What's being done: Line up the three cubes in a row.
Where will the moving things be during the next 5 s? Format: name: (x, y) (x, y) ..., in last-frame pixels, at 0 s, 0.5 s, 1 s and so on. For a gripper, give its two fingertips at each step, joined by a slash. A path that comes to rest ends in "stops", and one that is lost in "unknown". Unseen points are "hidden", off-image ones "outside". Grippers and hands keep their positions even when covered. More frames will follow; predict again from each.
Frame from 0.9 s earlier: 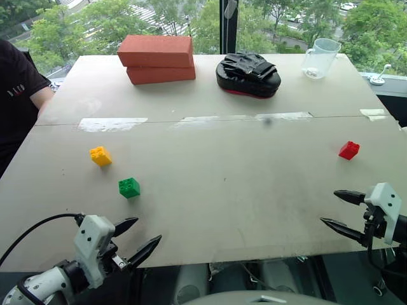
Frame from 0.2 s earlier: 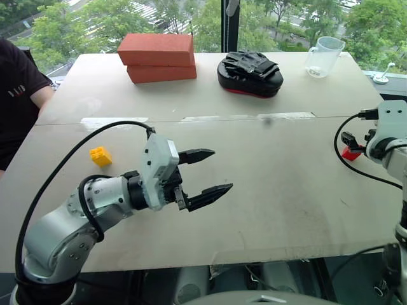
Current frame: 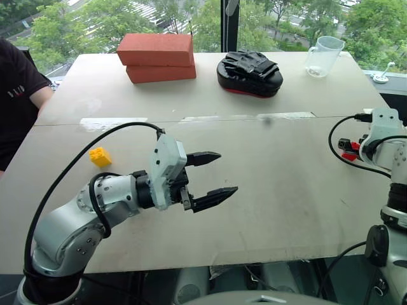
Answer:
red cube: (349, 151) (338, 141) (272, 150) (251, 158) (253, 161) stops
green cube: hidden (129, 188) (129, 188) hidden hidden (129, 188) (130, 186) (165, 167) (206, 159) (220, 159) (219, 159)
left gripper: (221, 155)/(238, 187) (215, 163)/(234, 193) (204, 174)/(223, 205) (194, 178)/(213, 209) (179, 178)/(200, 205) (114, 172)/(146, 173) (113, 178)/(137, 172) (165, 161)/(176, 164) (213, 152)/(216, 163) (226, 153)/(228, 165) (210, 148)/(213, 165)
right gripper: (361, 139)/(340, 141) (341, 127)/(328, 142) (271, 141)/(269, 158) (249, 150)/(251, 167) (243, 145)/(249, 169) (247, 139)/(251, 179) (251, 142)/(255, 185) (273, 148)/(269, 186) (293, 154)/(281, 188) (297, 157)/(284, 190) (292, 157)/(280, 192)

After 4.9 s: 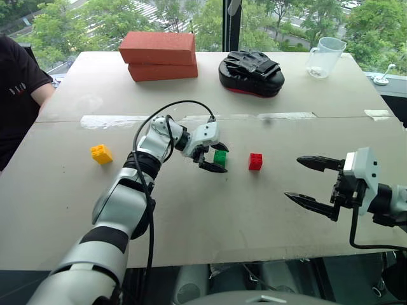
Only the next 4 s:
yellow cube: (100, 156) (100, 156) (102, 154) (126, 145) (151, 144) (168, 151) (177, 159) stops
left gripper: (229, 151)/(228, 171) (133, 137)/(154, 142) (93, 141)/(119, 138) (121, 139)/(140, 139) (153, 139)/(165, 144) (175, 147)/(180, 156) (188, 152)/(188, 167) (171, 153)/(177, 175) (147, 161)/(162, 184)
right gripper: (296, 159)/(284, 193) (275, 149)/(266, 185) (264, 149)/(259, 186) (266, 152)/(262, 189) (272, 153)/(266, 189) (277, 152)/(269, 188) (281, 152)/(272, 187) (289, 158)/(279, 192) (301, 166)/(290, 198)

